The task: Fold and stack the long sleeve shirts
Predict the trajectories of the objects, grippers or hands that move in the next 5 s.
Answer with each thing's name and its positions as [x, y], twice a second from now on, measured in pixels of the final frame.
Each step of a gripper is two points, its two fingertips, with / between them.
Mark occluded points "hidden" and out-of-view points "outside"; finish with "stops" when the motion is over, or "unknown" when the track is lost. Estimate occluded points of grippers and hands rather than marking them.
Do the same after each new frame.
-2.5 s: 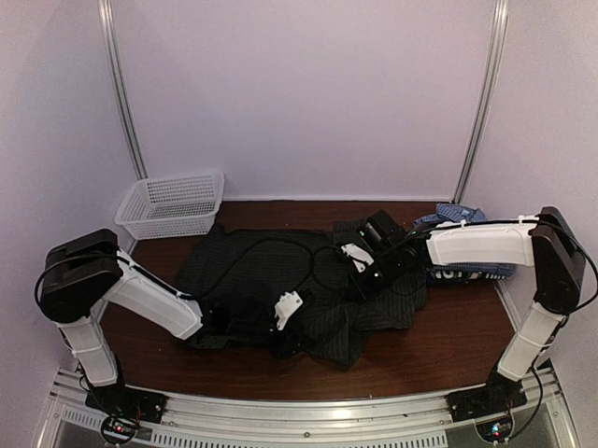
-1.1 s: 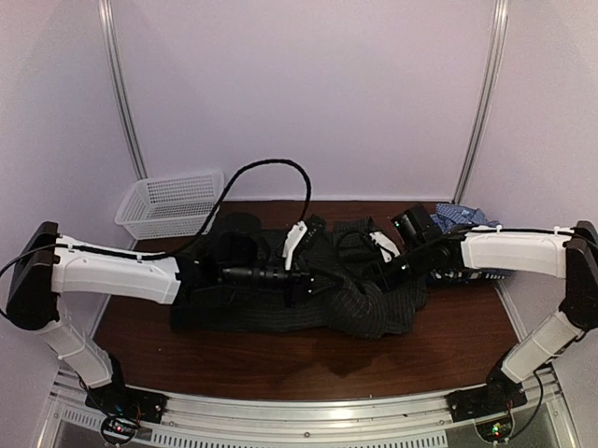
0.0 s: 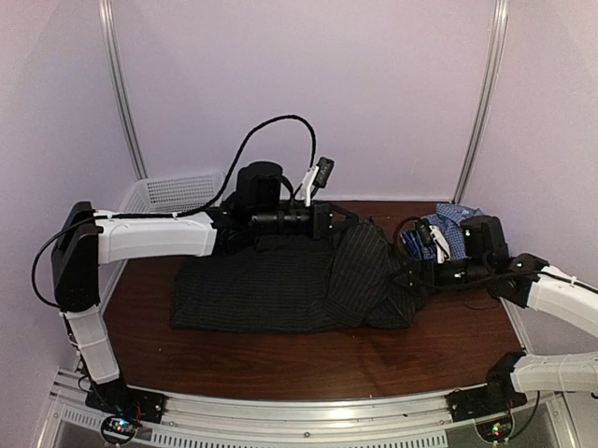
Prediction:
left gripper: [358, 222]/[358, 218] [359, 226]/[359, 222] [348, 232]/[348, 227] [285, 257]/[285, 252] [231, 281]/[231, 277] [201, 297]/[202, 292] [203, 298]/[203, 293] [203, 298]/[203, 292] [199, 305]/[200, 299] [195, 306]/[196, 300] [191, 304]/[192, 299]
right gripper: [391, 280]/[390, 274] [392, 274]/[391, 268] [395, 262]/[394, 257] [401, 260]/[401, 255] [403, 259]/[403, 255] [404, 256]/[404, 252] [413, 250]/[413, 245] [419, 247]/[419, 243] [420, 247]/[420, 243] [418, 248]/[418, 244] [416, 252]/[416, 247]

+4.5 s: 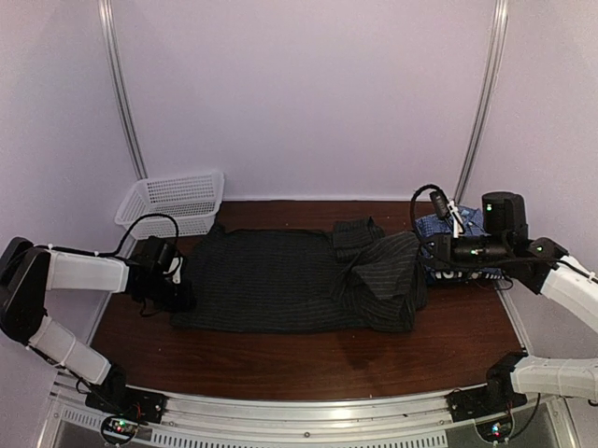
left gripper: [194, 306]/[195, 301] [191, 304]/[192, 299] [189, 303]/[190, 298] [188, 306]/[189, 300] [189, 304]/[190, 298] [192, 294]/[192, 287] [196, 287]/[195, 278] [199, 283]/[198, 273] [200, 283]/[199, 273] stops
right gripper: [418, 248]/[418, 244] [416, 252]/[416, 247] [415, 254]/[415, 249] [407, 249]/[407, 245] [399, 243]/[399, 238] [397, 241]/[397, 235] [406, 251]/[406, 243] [399, 297]/[398, 290] [389, 304]/[388, 298] [391, 297]/[390, 293] [395, 261]/[395, 256]

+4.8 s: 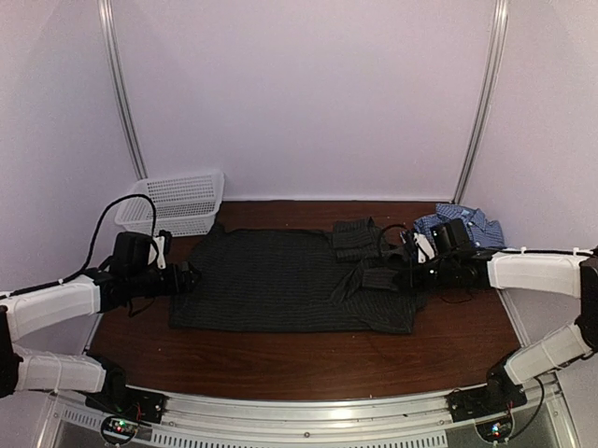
left gripper: [201, 281]/[200, 272] [203, 274]/[201, 267] [211, 265]/[210, 258] [219, 256]/[220, 250] [248, 252]/[249, 245] [293, 249]/[291, 237] [339, 246]/[334, 230] [354, 237]/[349, 223] [356, 225]/[352, 216] [349, 219]/[347, 214] [336, 195]/[336, 190]
right gripper: [394, 281]/[394, 276] [395, 220]/[395, 215] [383, 210]/[383, 206] [371, 201]/[371, 197] [364, 206]/[364, 201] [361, 217]/[361, 212] [358, 229]/[358, 224] [357, 233]/[357, 228] [357, 233]/[357, 228] [370, 225]/[371, 217] [384, 250]/[384, 243]

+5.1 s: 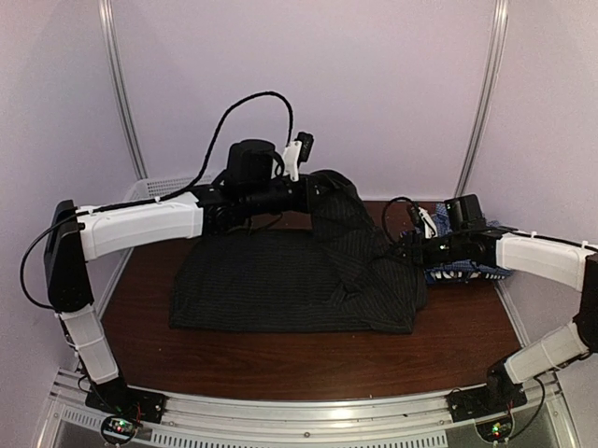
left gripper: [335, 190]/[335, 186] [338, 191]/[338, 187] [334, 204]/[334, 200] [330, 217]/[329, 213] [324, 223]/[323, 218] [310, 237]/[309, 232] [283, 239]/[282, 234] [262, 265]/[260, 261] [230, 277]/[228, 273] [224, 282]/[223, 277] [221, 286]/[220, 282]
right gripper: [386, 255]/[386, 248] [373, 263]/[372, 258] [354, 258]/[353, 252] [335, 252]/[334, 246] [328, 252]/[328, 246] [337, 253]/[337, 247] [352, 275]/[351, 270] [358, 294]/[357, 288] [361, 302]/[360, 296] [360, 304]/[359, 299] [358, 306]/[357, 301]

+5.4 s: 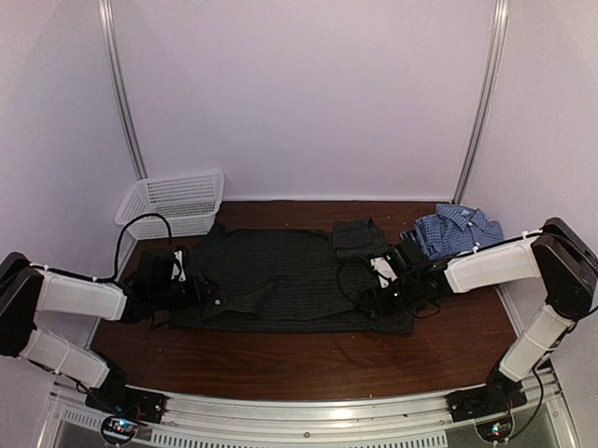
left gripper: [218, 289]/[218, 285] [220, 301]/[220, 296] [219, 302]/[219, 298] [213, 281]/[213, 276] [211, 287]/[211, 283] [213, 277]/[213, 272] [207, 278]/[207, 273] [202, 293]/[203, 288] [205, 293]/[205, 287] [217, 294]/[216, 286] [227, 307]/[227, 300]
right gripper: [357, 308]/[356, 302] [357, 308]/[356, 302] [357, 308]/[356, 302] [359, 308]/[358, 302] [368, 308]/[367, 302] [374, 308]/[373, 302] [375, 308]/[375, 302] [376, 308]/[375, 302] [369, 298]/[367, 290] [351, 309]/[350, 301] [347, 316]/[346, 310]

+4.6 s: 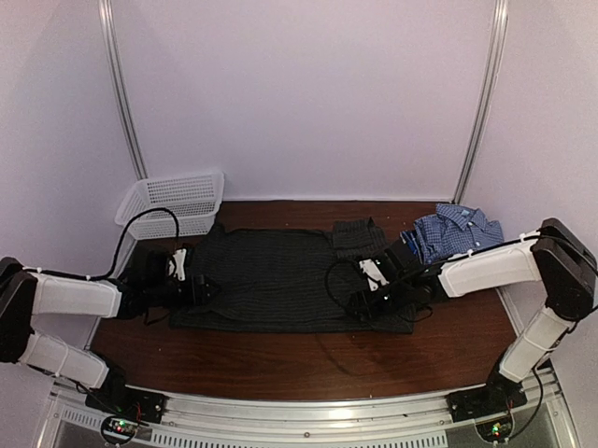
dark pinstriped long sleeve shirt: [297, 280] [297, 281] [297, 303] [297, 306] [297, 307] [297, 307] [297, 307] [298, 306] [298, 306] [300, 301] [303, 295]
left gripper: [221, 294]/[220, 286] [230, 312]/[230, 305] [218, 335]/[218, 328] [215, 318]/[215, 310] [220, 285]/[220, 276] [231, 275]/[231, 266] [238, 280]/[239, 271] [234, 263]/[234, 255] [230, 247]/[230, 239] [230, 237]/[232, 229] [234, 230]/[240, 223]
right gripper: [347, 312]/[345, 304] [348, 318]/[347, 313] [355, 345]/[354, 339] [362, 306]/[361, 298] [369, 258]/[368, 249] [356, 248]/[353, 242] [358, 250]/[356, 245] [362, 240]/[361, 235] [366, 230]/[365, 225] [385, 206]/[385, 201] [414, 172]/[414, 168]

